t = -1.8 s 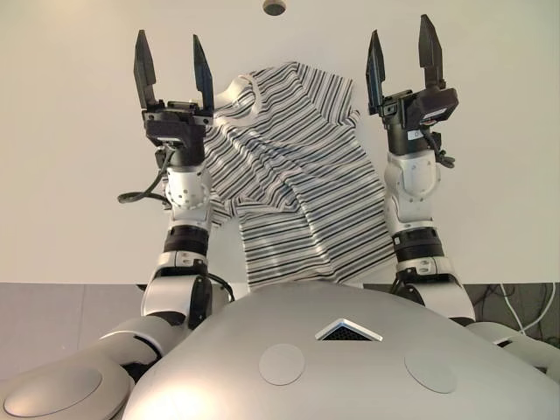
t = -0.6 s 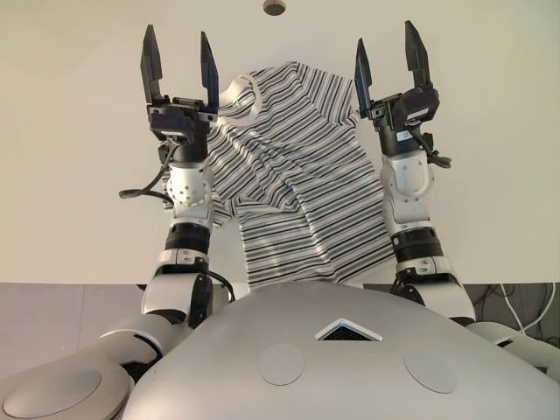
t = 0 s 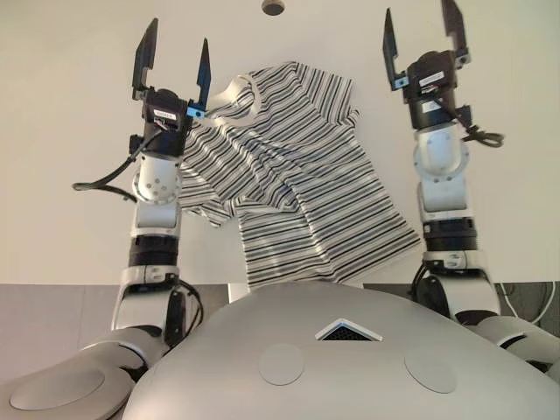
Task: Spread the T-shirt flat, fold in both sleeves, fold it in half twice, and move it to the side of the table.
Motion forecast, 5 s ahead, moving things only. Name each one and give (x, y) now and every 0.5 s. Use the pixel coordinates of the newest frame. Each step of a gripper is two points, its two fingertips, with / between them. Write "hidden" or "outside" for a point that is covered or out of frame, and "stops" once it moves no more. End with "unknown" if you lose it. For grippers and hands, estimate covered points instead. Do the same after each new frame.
striped T-shirt: (289, 172) (289, 172) (280, 165) (299, 145) (315, 130) (316, 135) (315, 147) (312, 152) stops
left gripper: (157, 18)/(206, 38) (225, 124)/(240, 155) (196, 95)/(208, 122) (225, 42)/(245, 74) (254, 34)/(275, 68) (273, 175)/(275, 203) (265, 202)/(265, 229) (248, 188)/(250, 213) (207, 126)/(221, 135) (193, 101)/(209, 103) (197, 102)/(208, 102)
right gripper: (444, 0)/(388, 8) (318, 43)/(311, 81) (315, 51)/(313, 82) (365, 23)/(346, 54) (393, 34)/(367, 66) (345, 176)/(342, 208) (344, 194)/(342, 225) (366, 176)/(356, 204) (483, 50)/(435, 65) (528, 0)/(465, 12) (524, 0)/(462, 17)

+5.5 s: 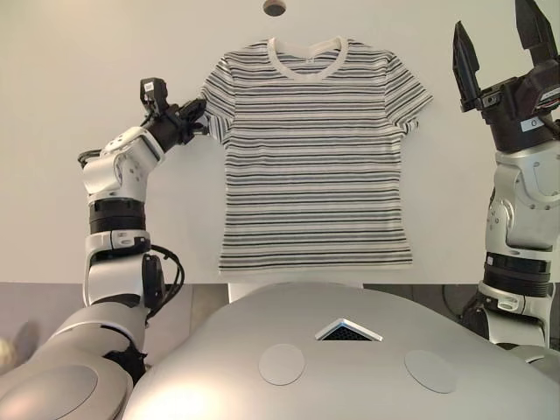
left gripper: (202, 102)/(207, 101) (252, 100)/(256, 100) (283, 80)/(290, 83) (251, 10)/(268, 22) (247, 32)/(265, 45) (249, 33)/(267, 45) (250, 33)/(267, 45) (251, 33)/(268, 45) (251, 31)/(268, 44) (245, 77)/(259, 92) (228, 189)/(231, 206)
right gripper: (520, 0)/(459, 21) (499, 11)/(444, 35) (481, 32)/(436, 53) (468, 86)/(443, 85) (426, 93)/(406, 96) (419, 98)/(413, 97) (394, 88)/(389, 87) (369, 78)/(365, 78) (349, 81)/(342, 84) (370, 126)/(360, 137) (421, 193)/(415, 209)

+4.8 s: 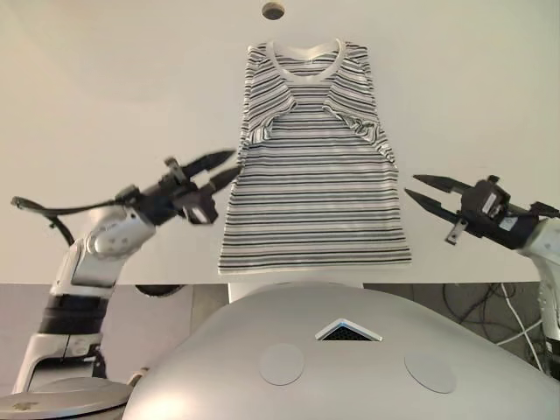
striped T-shirt: (313, 162) (313, 162) (313, 162) (313, 162) (313, 161) (311, 175) (308, 183) (307, 149) (308, 127) (307, 126) (321, 127)
left gripper: (235, 150)/(242, 167) (218, 247)/(213, 263) (233, 242)/(227, 260) (248, 237)/(240, 256) (245, 245)/(243, 249) (231, 263)/(228, 266) (215, 238)/(212, 242) (223, 116)/(223, 121) (217, 61)/(222, 70) (189, 50)/(214, 66) (161, 0)/(215, 2)
right gripper: (413, 176)/(404, 189) (432, 219)/(431, 238) (409, 231)/(411, 252) (387, 242)/(391, 266) (388, 245)/(394, 254) (402, 251)/(409, 258) (411, 228)/(416, 235) (391, 114)/(393, 122) (383, 58)/(380, 68) (391, 38)/(371, 63) (346, 53)/(334, 88)

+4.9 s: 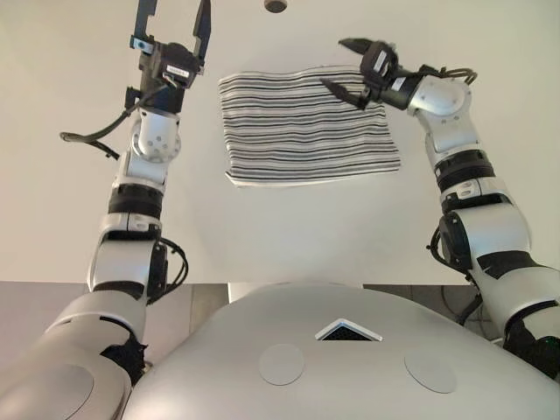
striped T-shirt: (307, 126) (377, 130) (326, 185) (320, 144) (318, 174) (320, 178) (326, 165) (331, 155) (331, 155) (329, 155) (320, 155)
left gripper: (152, 0)/(207, 0) (198, 0)/(245, 12) (202, 0)/(242, 22) (220, 0)/(259, 22) (237, 16)/(267, 45) (254, 70)/(273, 97) (272, 148)/(278, 169) (289, 212)/(286, 228) (302, 217)/(298, 233) (301, 211)/(297, 228) (287, 212)/(283, 224)
right gripper: (339, 41)/(320, 80) (375, 101)/(388, 123) (318, 161)/(335, 191) (328, 112)/(332, 146) (312, 150)/(315, 181) (341, 135)/(335, 166) (399, 86)/(379, 116) (445, 47)/(414, 77) (439, 48)/(407, 80) (425, 69)/(398, 100) (402, 130)/(388, 160)

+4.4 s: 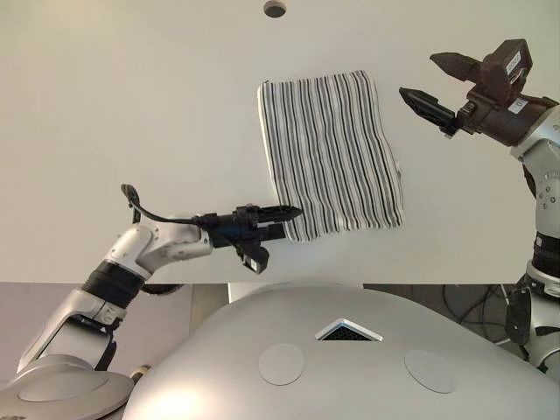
striped T-shirt: (331, 155) (322, 155) (313, 156) (310, 156) (310, 156) (312, 155) (314, 167) (314, 179) (310, 162) (303, 144) (305, 138)
left gripper: (304, 211)/(300, 229) (289, 212)/(286, 225) (275, 213)/(272, 221) (270, 214)/(267, 220) (271, 214)/(267, 220) (273, 214)/(269, 219) (277, 222)/(273, 227) (277, 211)/(273, 217) (266, 155)/(265, 161) (253, 105)/(255, 112) (255, 100)/(267, 115)
right gripper: (430, 57)/(400, 88) (407, 117)/(390, 148) (384, 178)/(380, 207) (361, 202)/(366, 226) (346, 202)/(355, 222) (345, 205)/(352, 218) (354, 214)/(359, 221) (361, 205)/(366, 211) (356, 154)/(359, 164) (354, 108)/(352, 123) (351, 74)/(340, 94)

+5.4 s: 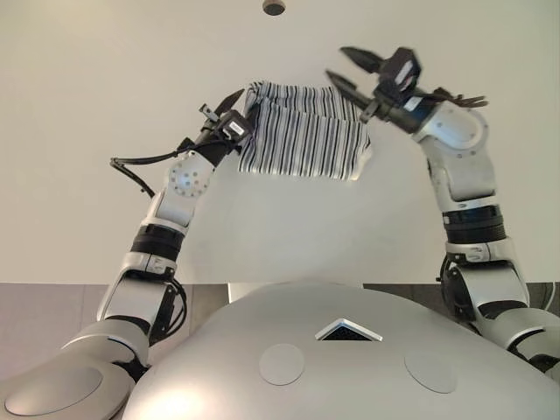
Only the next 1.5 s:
striped T-shirt: (305, 132) (311, 122) (418, 109) (492, 100)
left gripper: (244, 88)/(262, 103) (189, 25)/(217, 32) (146, 0)/(180, 8) (116, 0)/(152, 5)
right gripper: (340, 48)/(326, 70) (307, 91)/(300, 110) (410, 93)/(405, 103) outside

